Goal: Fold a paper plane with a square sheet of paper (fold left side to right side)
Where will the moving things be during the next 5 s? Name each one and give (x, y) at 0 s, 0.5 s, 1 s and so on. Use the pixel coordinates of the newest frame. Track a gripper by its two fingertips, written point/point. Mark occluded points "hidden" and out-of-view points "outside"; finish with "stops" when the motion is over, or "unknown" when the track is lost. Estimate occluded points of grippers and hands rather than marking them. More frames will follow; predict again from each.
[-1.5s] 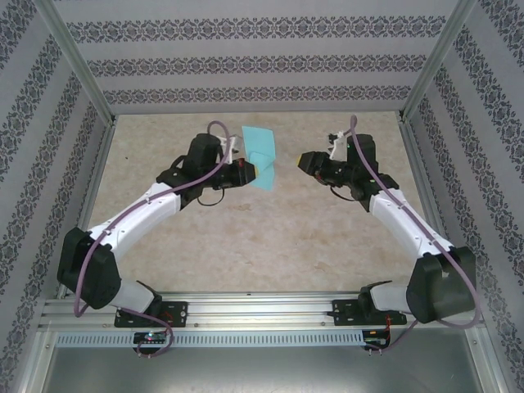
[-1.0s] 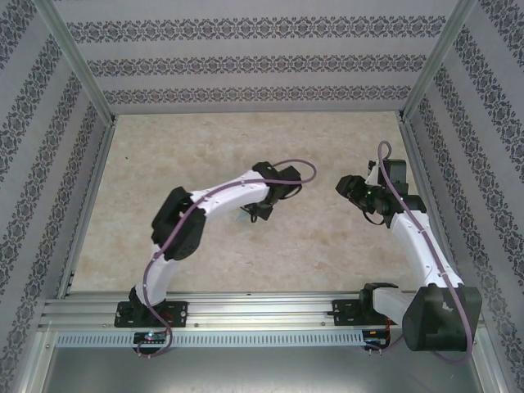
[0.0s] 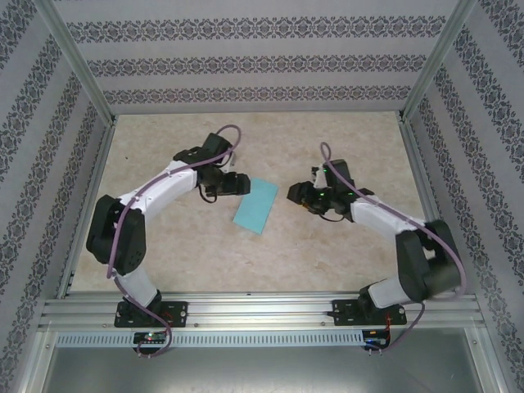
robot's left gripper: (226, 193)/(246, 191) (238, 201)/(251, 195) (246, 201)/(249, 199) (244, 207)/(245, 206) (248, 203)/(248, 203) (248, 203)/(248, 203) (246, 205)/(250, 201) (236, 186)/(241, 182) (256, 192)/(260, 189) stops
robot's right gripper: (287, 196)/(296, 202) (265, 184)/(273, 190) (265, 186)/(273, 191) (269, 193)/(280, 193) (254, 243)/(265, 228) (240, 233)/(249, 219) (247, 228)/(247, 228) (248, 228)/(248, 228) (247, 229)/(247, 229) (248, 229)/(248, 229) (259, 218)/(259, 218)

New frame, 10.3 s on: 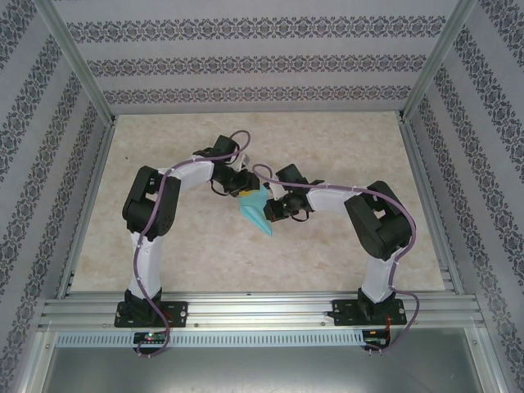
robot's left gripper: (250, 193)/(258, 190) (245, 199)/(251, 196) (257, 207)/(261, 205) (252, 214)/(256, 212) stops
robot's right gripper: (266, 216)/(266, 216) (264, 216)/(264, 216) (264, 216)/(264, 216) (263, 216)/(263, 216) (263, 215)/(263, 215) (264, 208)/(269, 207) (257, 227)/(260, 227) (257, 232)/(261, 232) (260, 234)/(262, 234) (268, 242)/(270, 242) (261, 234)/(263, 234)

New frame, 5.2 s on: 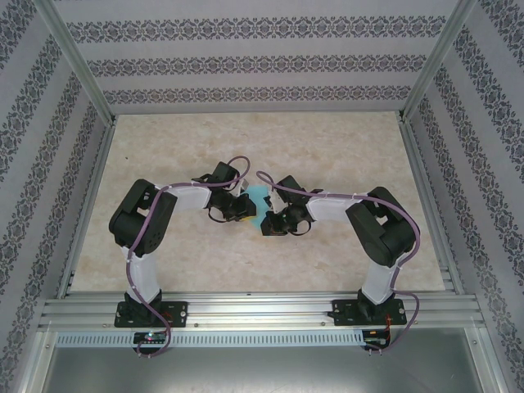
robot's left gripper: (252, 217)/(255, 216) (256, 223)/(259, 222) (258, 225)/(259, 225) (257, 225)/(259, 224) (236, 205)/(238, 204) (226, 203)/(232, 200) (231, 214)/(241, 208) (239, 213)/(249, 208) (244, 212)/(251, 208) (248, 209)/(248, 209) (248, 207)/(249, 207)
robot's right gripper: (262, 235)/(264, 235) (263, 235)/(263, 235) (263, 235)/(263, 235) (263, 235)/(264, 235) (263, 235)/(263, 235) (262, 233)/(266, 233) (258, 213)/(262, 213) (263, 212)/(267, 213) (263, 213)/(267, 213) (264, 207)/(272, 207) (254, 229)/(265, 223)

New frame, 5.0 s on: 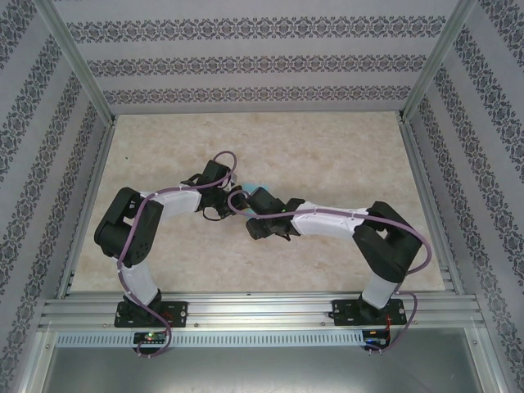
robot's left gripper: (248, 208)/(248, 207) (248, 207)/(249, 207) (249, 205)/(250, 205) (238, 205)/(248, 199) (235, 201)/(244, 196) (240, 196)/(250, 189) (241, 198)/(246, 195) (248, 206)/(251, 204) stops
robot's right gripper: (253, 228)/(264, 223) (258, 229)/(267, 225) (260, 229)/(265, 227) (257, 224)/(260, 223) (253, 221)/(256, 219) (259, 228)/(265, 225) (259, 227)/(266, 224) (258, 225)/(266, 221) (257, 214)/(268, 211) (253, 220)/(264, 218) (252, 218)/(260, 217)

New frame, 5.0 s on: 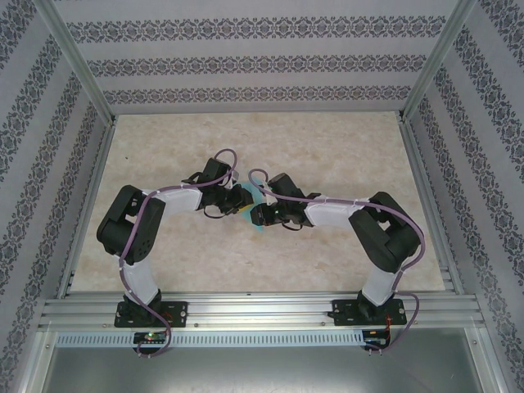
robot's right gripper: (252, 218)/(260, 217) (253, 219)/(256, 219) (251, 219)/(256, 219) (253, 219)/(256, 219) (253, 219)/(256, 219) (253, 219)/(256, 219) (252, 219)/(256, 219) (256, 212)/(262, 213) (265, 197)/(270, 198) (261, 193)/(264, 194) (261, 195)/(261, 195)

